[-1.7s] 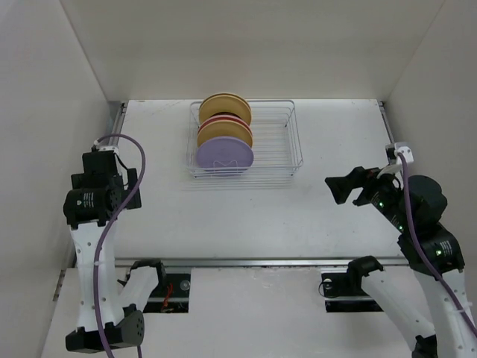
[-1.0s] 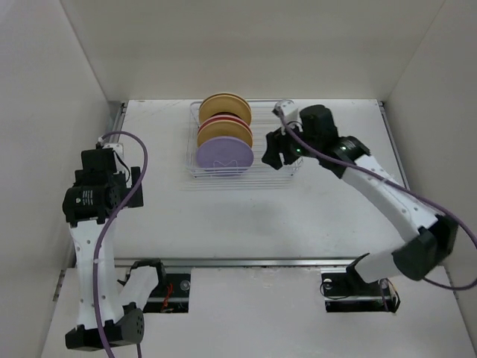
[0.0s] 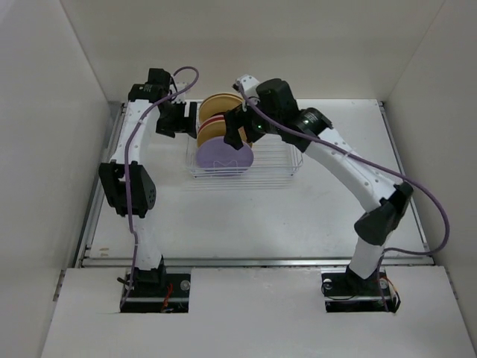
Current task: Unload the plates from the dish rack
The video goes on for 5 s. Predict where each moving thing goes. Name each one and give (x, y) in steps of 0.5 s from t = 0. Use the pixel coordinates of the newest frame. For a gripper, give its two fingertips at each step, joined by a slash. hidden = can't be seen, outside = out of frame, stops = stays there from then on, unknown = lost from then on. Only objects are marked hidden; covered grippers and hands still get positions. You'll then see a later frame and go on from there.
purple plate: (224, 156) (223, 151) (221, 147) (224, 151) (229, 200) (230, 212) stops
small yellow patterned plate: hidden hidden hidden hidden (223, 154) (223, 154) (223, 154) (223, 154) (224, 151) (225, 147) (218, 140)
robot's left gripper: (175, 136)/(195, 137) (182, 144)/(194, 144) (187, 144)/(189, 144) (188, 144)/(190, 144) (188, 144)/(190, 144) (182, 147)/(195, 145) (177, 116)/(192, 122) (216, 138)/(222, 151) (216, 141)/(217, 143) (214, 136)/(215, 138) (204, 128)/(206, 130)
robot's right gripper: (225, 139)/(244, 126) (230, 152)/(244, 143) (246, 141)/(247, 141) (255, 136)/(255, 136) (259, 209)/(259, 209) (249, 215)/(262, 211) (248, 173)/(270, 167) (270, 158)/(294, 159) (272, 165)/(296, 165) (268, 166)/(291, 166) (265, 163)/(288, 163)

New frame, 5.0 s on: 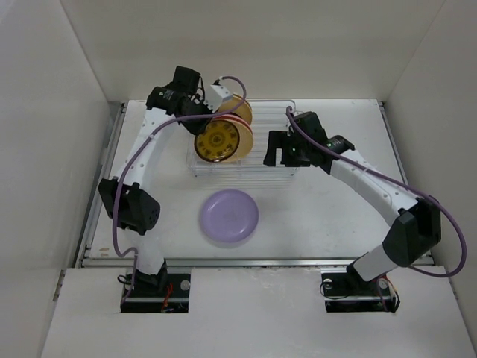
small yellow patterned plate: (217, 140) (192, 183) (169, 222) stops
light orange plate: (225, 140) (225, 140) (225, 140) (225, 140) (225, 140) (223, 139) (223, 133) (225, 145) (228, 183) (230, 212) (231, 214)
robot's left gripper: (202, 129)/(203, 131) (158, 185)/(160, 186) (153, 212)/(155, 212) (145, 192)/(161, 196) (161, 134)/(178, 136) (189, 146)/(192, 146) (191, 147)/(192, 147) (189, 147)/(192, 147) (177, 137)/(190, 139) (179, 117)/(196, 125) (197, 121)/(208, 130)
robot's right gripper: (265, 162)/(287, 162) (247, 131)/(261, 127) (237, 124)/(247, 119) (236, 125)/(244, 121) (238, 129)/(247, 124) (245, 129)/(245, 129) (249, 125)/(249, 125) (257, 109)/(257, 109) (256, 188)/(256, 188) (247, 206)/(264, 198) (254, 183)/(275, 174)

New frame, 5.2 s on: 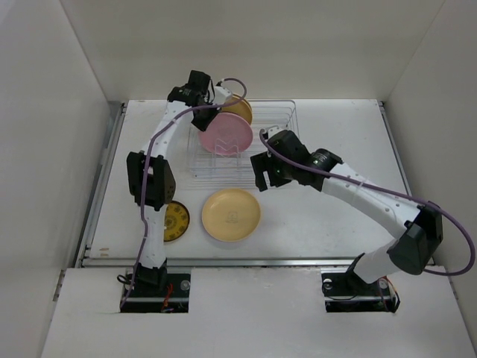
pink plate: (226, 134) (225, 121) (225, 107) (231, 182) (230, 212) stops
small teal patterned plate: hidden (227, 133) (227, 133) (227, 133) (227, 133) (227, 133) (227, 133) (226, 133) (215, 127) (224, 103) (210, 155)
robot's left gripper: (202, 126)/(206, 129) (200, 121)/(202, 123) (193, 101)/(196, 103) (205, 163)/(207, 165) (209, 195)/(214, 202) (197, 170)/(208, 179) (175, 160)/(191, 164) (180, 159)/(192, 159) (188, 156)/(190, 156) (189, 156)/(191, 155) (177, 143)/(201, 138)
robot's right gripper: (257, 183)/(278, 175) (256, 180)/(277, 172) (263, 171)/(286, 166) (288, 151)/(313, 156) (286, 162)/(311, 165) (261, 140)/(286, 137) (222, 119)/(234, 112) (225, 123)/(234, 117) (229, 119)/(229, 119) (243, 98)/(243, 98) (237, 140)/(237, 140)

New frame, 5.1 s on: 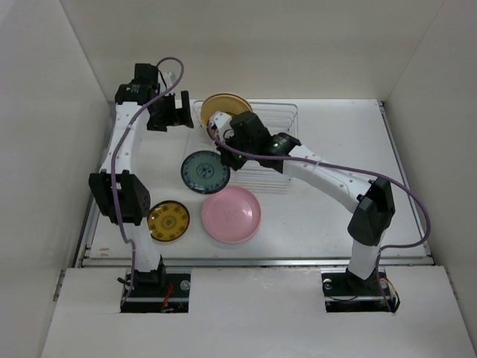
small teal patterned plate: (205, 172) (175, 209) (172, 220) (170, 224) (170, 224) (170, 224) (170, 224) (170, 224) (170, 224) (170, 224) hidden
small yellow patterned plate: (226, 128) (226, 128) (226, 128) hidden (226, 128) (227, 127) (228, 119) (222, 100) (168, 165) (169, 204) (170, 223)
robot's left gripper: (167, 130)/(193, 126) (119, 146)/(148, 136) (123, 147)/(152, 138) (167, 110)/(193, 119) (210, 110)/(227, 123) (214, 120)/(219, 124) (212, 115)/(214, 116) (203, 101)/(205, 102) (148, 165)/(150, 166) (151, 201)/(153, 203) (147, 198)/(156, 207)
robot's right gripper: (222, 161)/(222, 161) (185, 198)/(185, 198) (177, 205)/(187, 194) (230, 128)/(247, 124) (305, 126)/(322, 132) (295, 140)/(308, 143) (300, 141)/(300, 141) (299, 142)/(299, 142) (292, 127)/(312, 131) (267, 107)/(288, 107) (247, 107)/(266, 104)

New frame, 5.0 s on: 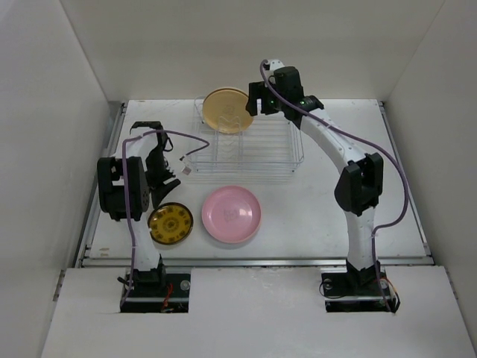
light orange plate: (227, 112) (227, 112) (227, 111) (223, 109) (235, 107) (265, 134) (266, 139) (266, 139) (268, 139) (267, 132) (269, 130)
robot's left gripper: (147, 198)/(156, 207) (165, 134)/(179, 139) (189, 150)/(195, 150) (192, 149)/(194, 149) (192, 149)/(194, 149) (193, 149)/(194, 149) (193, 149)/(195, 149) stops
robot's right gripper: (247, 107)/(266, 103) (245, 100)/(251, 98) (245, 98)/(246, 98) (245, 100)/(246, 100) (252, 84)/(252, 84) (262, 90)/(262, 90) (256, 119)/(279, 118) (269, 145)/(289, 155) (273, 147)/(289, 161) (281, 153)/(282, 154) (289, 144)/(289, 144)

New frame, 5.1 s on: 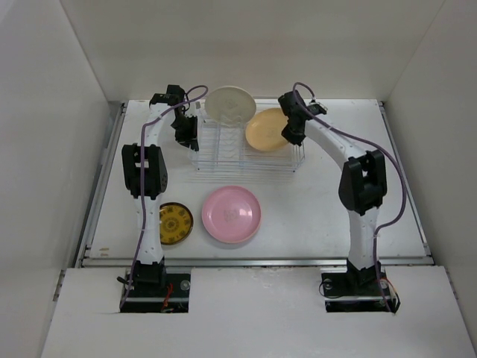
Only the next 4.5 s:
light orange plate: (270, 130) (273, 125) (234, 181) (226, 212) (232, 214) stops
cream plate: (230, 106) (230, 106) (230, 106) (230, 106) (230, 106) (227, 107) (224, 105) (225, 110) (229, 119) (232, 153)
robot's right gripper: (292, 141)/(292, 141) (301, 133)/(301, 133) (254, 174)/(254, 174) (252, 201)/(257, 199) (234, 141)/(257, 130) (237, 105)/(257, 95) (245, 97)/(245, 97) (256, 93)/(256, 93) (264, 73)/(264, 73) (259, 146)/(259, 146)

